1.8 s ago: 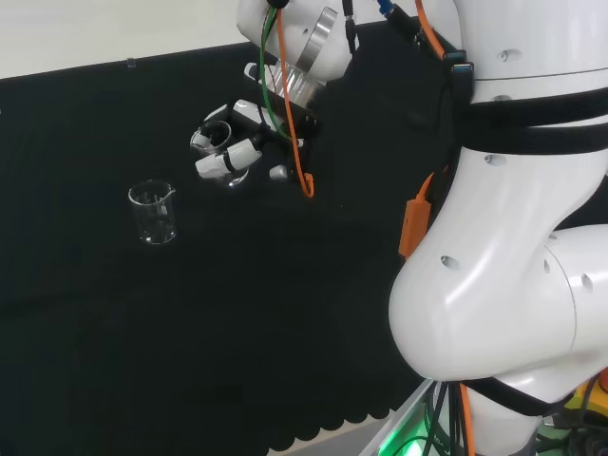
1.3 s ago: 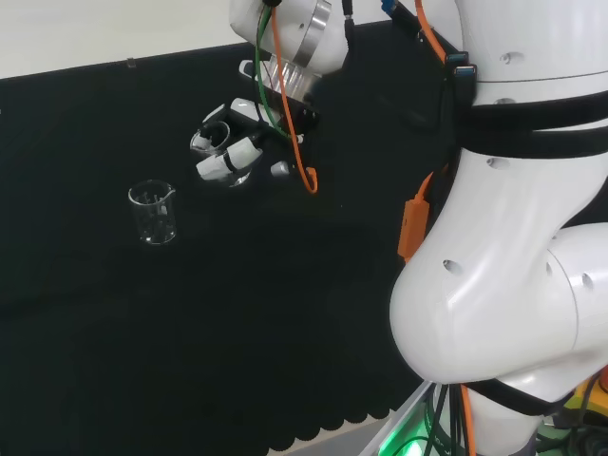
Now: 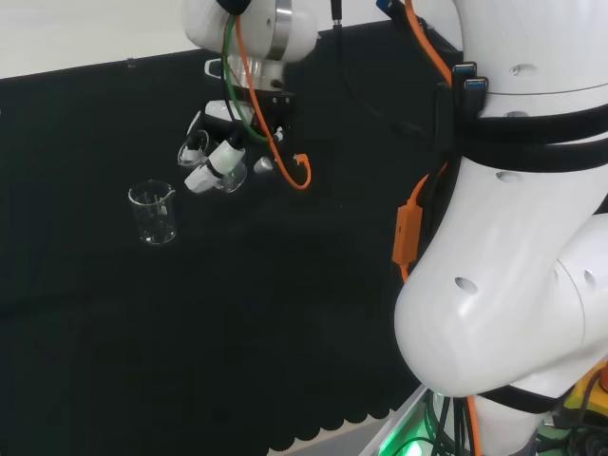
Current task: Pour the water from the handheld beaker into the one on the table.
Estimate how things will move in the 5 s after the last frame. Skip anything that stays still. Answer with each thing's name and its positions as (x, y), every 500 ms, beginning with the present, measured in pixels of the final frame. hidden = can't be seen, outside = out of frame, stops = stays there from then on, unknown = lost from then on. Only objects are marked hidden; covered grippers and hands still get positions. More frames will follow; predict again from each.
clear glass beaker: (212, 162) (205, 162) (202, 162) (199, 163) (193, 164) (187, 166) stops
robot's hand: (193, 172) (186, 171) (184, 173) (184, 174) (172, 174) (171, 181) (179, 181) (174, 183) stops

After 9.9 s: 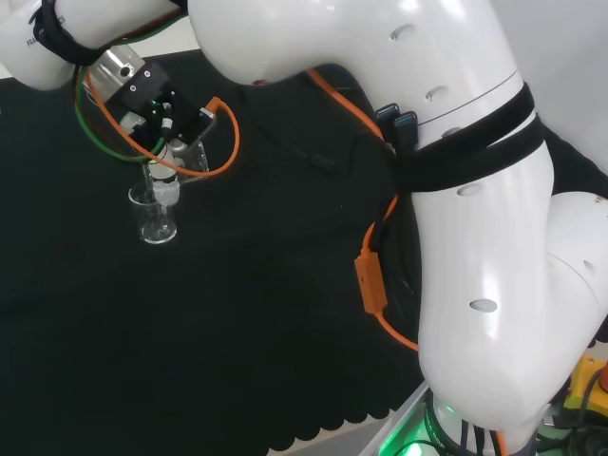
clear glass beaker: (175, 163) (180, 169) (173, 165) (173, 165) (172, 162) (170, 159) (168, 160) (167, 162) (169, 162) (181, 156) (181, 151)
robot's hand: (169, 183) (175, 188) (169, 185) (169, 184) (170, 181) (168, 179) (164, 180) (162, 182) (165, 181) (176, 174) (170, 169)

